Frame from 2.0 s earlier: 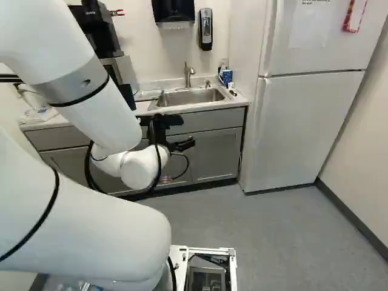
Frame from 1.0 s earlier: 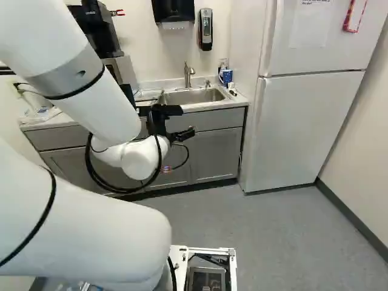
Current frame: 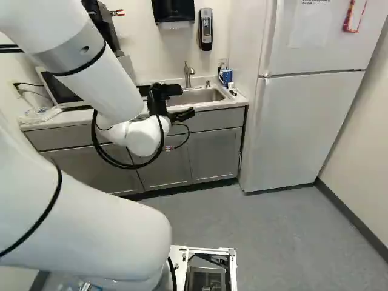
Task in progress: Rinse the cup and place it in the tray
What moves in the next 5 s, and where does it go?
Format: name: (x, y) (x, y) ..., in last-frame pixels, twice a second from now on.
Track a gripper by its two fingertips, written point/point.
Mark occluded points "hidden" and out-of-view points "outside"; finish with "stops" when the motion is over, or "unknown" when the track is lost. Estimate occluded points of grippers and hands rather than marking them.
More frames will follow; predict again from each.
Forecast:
black robot gripper: (154, 113)/(192, 109) (155, 106)/(192, 102) (155, 98)/(193, 94) (156, 90)/(193, 87) (156, 84)/(193, 81) (158, 79)/(193, 76) (159, 73)/(194, 70) (160, 68)/(194, 66) (160, 64)/(195, 62) stops

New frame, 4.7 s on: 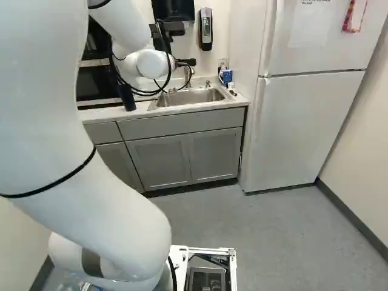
metal faucet handle: (186, 65) (183, 65) (181, 65) (176, 65) (174, 66) (174, 68) (176, 69) (179, 68) (183, 68) (188, 68) (194, 68)
dark blue tumbler cup: (127, 98) (123, 99) (119, 100) (106, 104) (96, 108) (87, 113) (83, 115) (82, 116) (83, 115) (86, 115) (92, 112)

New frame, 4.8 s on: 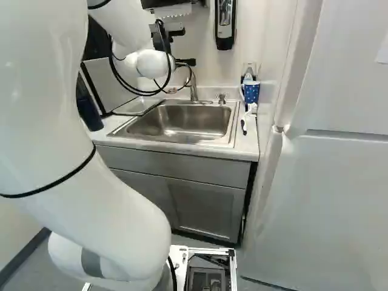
metal faucet handle: (192, 68) (197, 68) stops
dark blue tumbler cup: (90, 113) (96, 110) (97, 110) (97, 110) (97, 110) (97, 110) (97, 110) hidden hidden hidden hidden
black robot gripper: (161, 63)/(195, 61) (161, 63)/(195, 61) (161, 63)/(195, 61) (161, 63)/(195, 61) (162, 64)/(195, 62) (165, 66)/(196, 64) (168, 68)/(197, 67) (170, 67)/(198, 66) stops

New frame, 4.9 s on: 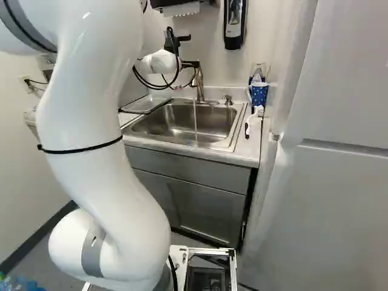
black robot gripper: (172, 64)/(199, 63) (167, 67)/(197, 65) (165, 70)/(198, 68) (162, 73)/(199, 71) (161, 78)/(200, 76) (162, 91)/(200, 91) (162, 106)/(199, 107) (161, 113)/(198, 114) (159, 110)/(194, 111) (154, 106)/(189, 105) (150, 102)/(184, 100)

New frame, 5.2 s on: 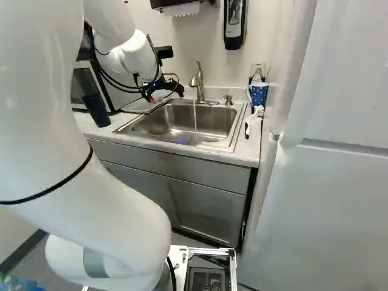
black robot gripper: (149, 100)/(182, 98) (139, 95)/(172, 94) (129, 92)/(162, 91) (120, 90)/(153, 89) (111, 88)/(144, 87) (101, 88)/(135, 86) (91, 86)/(124, 84) (80, 85)/(113, 84) (74, 88)/(108, 87) (74, 93)/(107, 91) (73, 97)/(106, 95)

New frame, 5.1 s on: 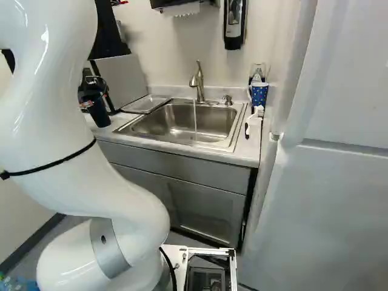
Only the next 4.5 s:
black robot gripper: (73, 98)/(105, 96) (77, 102)/(110, 100) (78, 105)/(111, 103) (78, 108)/(111, 106) (78, 109)/(111, 108) (79, 110)/(112, 109) (80, 110)/(113, 109) (81, 110)/(115, 109) (82, 111)/(116, 110) (86, 111)/(109, 110)

